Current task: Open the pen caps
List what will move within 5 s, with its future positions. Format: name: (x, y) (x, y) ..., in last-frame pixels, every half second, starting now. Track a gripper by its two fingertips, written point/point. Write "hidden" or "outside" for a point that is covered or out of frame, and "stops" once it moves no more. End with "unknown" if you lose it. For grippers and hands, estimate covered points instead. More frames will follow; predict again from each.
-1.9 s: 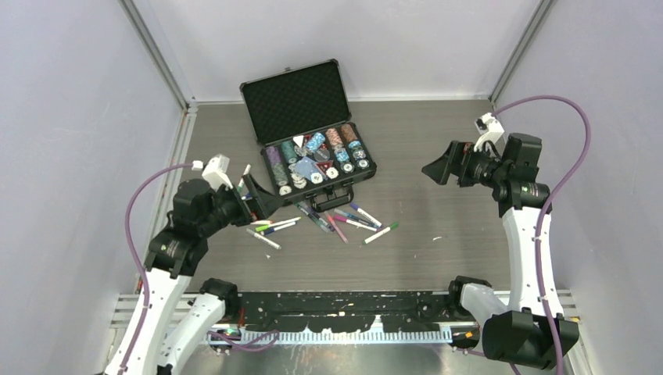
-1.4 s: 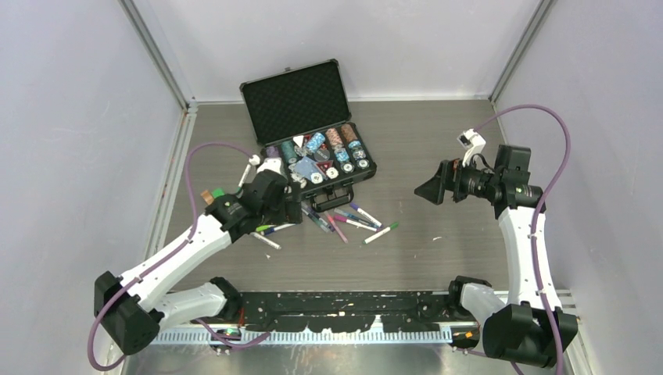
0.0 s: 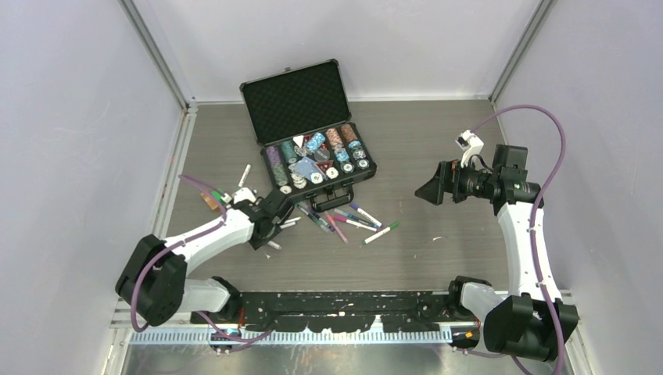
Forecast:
white pen with grey tip: (265, 239) (266, 239) (275, 233) (298, 218) (336, 202) (353, 195) (359, 191) (361, 191) (363, 194) (362, 198) (361, 201)
grey pen cap: hidden hidden hidden (297, 195) (333, 180) (349, 176) (355, 172) (357, 172) (357, 175) (356, 180) (355, 183)
robot's left gripper: (258, 240)/(268, 232) (261, 241)/(265, 237) (261, 238)/(263, 237) (289, 217)/(290, 216) (335, 196)/(336, 195) (357, 193)/(358, 193) (360, 190)/(361, 190) (363, 191)/(364, 191) (356, 189)/(365, 188) (349, 183)/(357, 181) (359, 186)/(363, 185)
robot's right gripper: (417, 192)/(437, 186) (417, 193)/(437, 187) (417, 194)/(437, 189) (407, 199)/(424, 192) (370, 206)/(378, 201) (360, 203)/(365, 200) (359, 205)/(361, 203) (358, 206)/(359, 205) (360, 209)/(361, 209) (360, 217)/(361, 216) (360, 218)/(360, 218)

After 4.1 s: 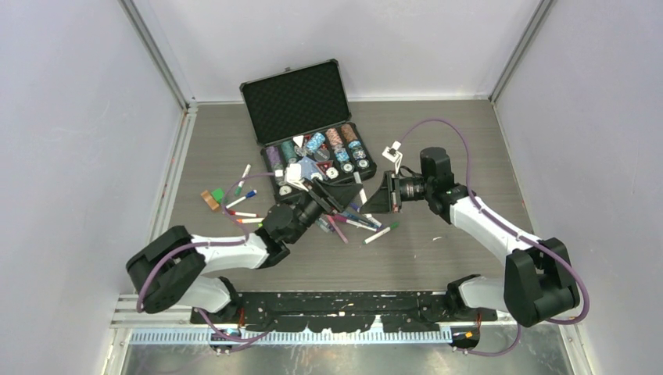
white pen with grey tip: (363, 196) (362, 199) (361, 202) (360, 204) (360, 204) (357, 210) (357, 213) (400, 182) (448, 148) (445, 142) (442, 143)
robot's left gripper: (351, 184)/(360, 183) (353, 183)/(360, 181) (358, 185)/(363, 184) (357, 182)/(360, 182) (359, 184)/(361, 184) (354, 180)/(355, 179) (315, 122)/(316, 122) (345, 146)/(346, 145) (385, 134)/(387, 133) (390, 144)/(392, 143) (386, 146)/(388, 146)
robot's right gripper: (360, 211)/(361, 210) (360, 218)/(360, 217) (360, 219)/(361, 218) (360, 220)/(360, 220) (360, 221)/(361, 220) (357, 219)/(357, 218) (356, 227)/(356, 226) (417, 182)/(420, 181) (447, 158)/(450, 157) (442, 151)/(445, 151) (438, 153)/(442, 152)

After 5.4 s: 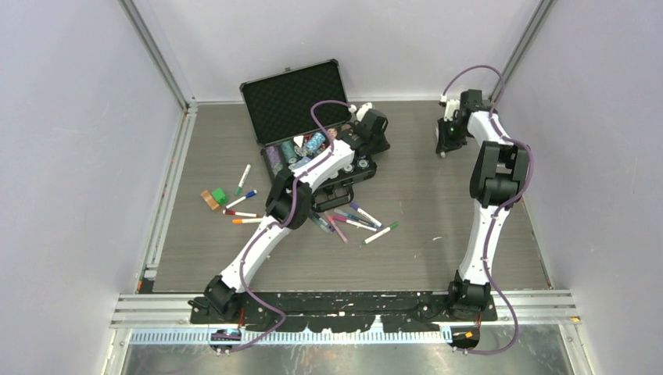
white pen with grey tip: (439, 144) (440, 145) (440, 146) (444, 143) (459, 139) (462, 159) stops
grey pen cap: hidden hidden (430, 138) (440, 135) (454, 132) stops
robot's left gripper: (384, 146)/(387, 145) (383, 145)/(388, 143) (383, 144)/(388, 142) (390, 125)/(395, 123) (383, 121)/(395, 120) (339, 143)/(357, 143) (315, 158)/(334, 160) (299, 173)/(319, 175) (294, 180)/(317, 182) stops
robot's right gripper: (438, 152)/(441, 152) (437, 154)/(441, 154) (439, 154)/(442, 153) (437, 156)/(440, 156) (461, 147)/(464, 146) (463, 168)/(466, 168) (462, 168)/(468, 168) (461, 143)/(471, 142) (453, 137)/(464, 137) (450, 128)/(460, 128) (452, 130)/(457, 130)

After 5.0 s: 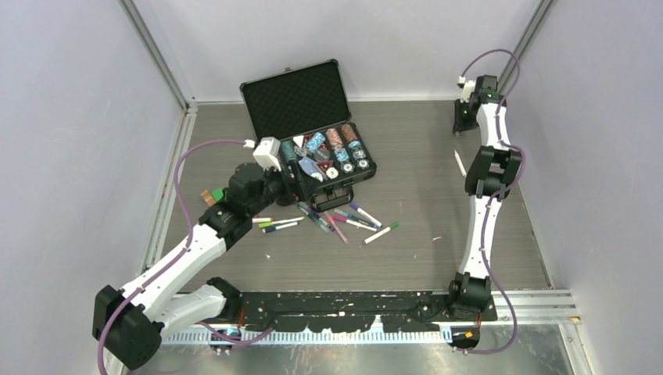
grey pen cap: (457, 134) (420, 140) (392, 145) (388, 145) (384, 144) (381, 144) hidden hidden hidden hidden hidden
robot's left gripper: (297, 180)/(319, 181) (297, 180)/(318, 180) (293, 180)/(314, 181) (287, 185)/(308, 185) (286, 187)/(307, 187) (283, 190)/(303, 190) (283, 192)/(303, 192) (283, 193)/(303, 192) (283, 193)/(303, 192) (283, 195)/(303, 194) (285, 200)/(304, 198)
robot's right gripper: (452, 130)/(457, 130) (434, 135)/(437, 134) (379, 143)/(382, 142) (379, 143)/(385, 142) (379, 139)/(386, 137) (363, 143)/(372, 142) (364, 150)/(372, 149) (364, 150)/(366, 150) (363, 151)/(365, 151) (362, 151)/(365, 151) (371, 147)/(381, 145)

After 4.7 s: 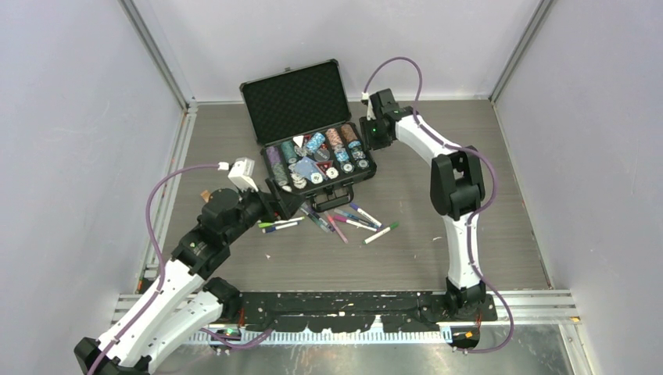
white pen with blue tip: (282, 227) (282, 227) hidden hidden (282, 227) (283, 228) (284, 231) (286, 233) (308, 222) (341, 204) (351, 197)
blue pen cap: (269, 230) (269, 230) hidden hidden hidden hidden hidden hidden (314, 195) (334, 187) (348, 182)
robot's left gripper: (283, 197)/(303, 196) (288, 208)/(305, 203) (297, 222)/(308, 218) (283, 230)/(289, 226) (275, 227)/(278, 221) (276, 228)/(278, 223) (279, 230)/(280, 228) (278, 236)/(279, 234) (302, 219)/(303, 218) (344, 191)/(345, 191) (351, 191)/(352, 191)
robot's right gripper: (363, 150)/(372, 149) (379, 152)/(389, 148) (390, 185)/(398, 180) (388, 185)/(396, 181) (388, 186)/(396, 182) (388, 186)/(396, 182) (388, 187)/(396, 183) (388, 186)/(396, 182) (365, 201)/(370, 197) (351, 212)/(356, 208) (348, 205)/(351, 203)

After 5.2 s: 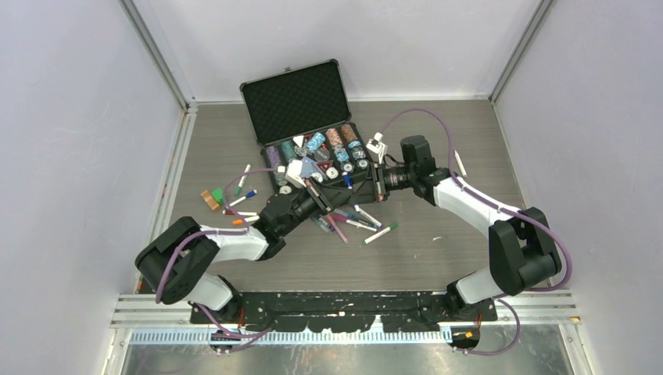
white pen with blue tip: (352, 196) (352, 196) (353, 202) (353, 203) (376, 189) (403, 172) (460, 179) (483, 169) (477, 157) (466, 162) (466, 162)
blue pen cap: (349, 181) (348, 181) (348, 187) (349, 188) hidden hidden (378, 149) (397, 155) (391, 158) (375, 153) hidden
robot's left gripper: (351, 190)/(352, 190) (347, 188)/(352, 185) (343, 179)/(346, 176) (348, 182)/(350, 181) (321, 147)/(322, 146) (308, 128)/(309, 127) (364, 143)/(366, 142) (397, 149)/(400, 148) (394, 154)/(396, 153) (379, 149)/(382, 148) (333, 154)/(335, 154)
robot's right gripper: (349, 202)/(349, 202) (349, 204)/(350, 204) (350, 209)/(350, 209) (350, 210)/(350, 209) (342, 210)/(342, 210) (370, 196)/(370, 195) (456, 182)/(457, 182) (482, 178)/(483, 177) (475, 165)/(477, 165) (465, 165)/(471, 165) (466, 162)/(477, 162)

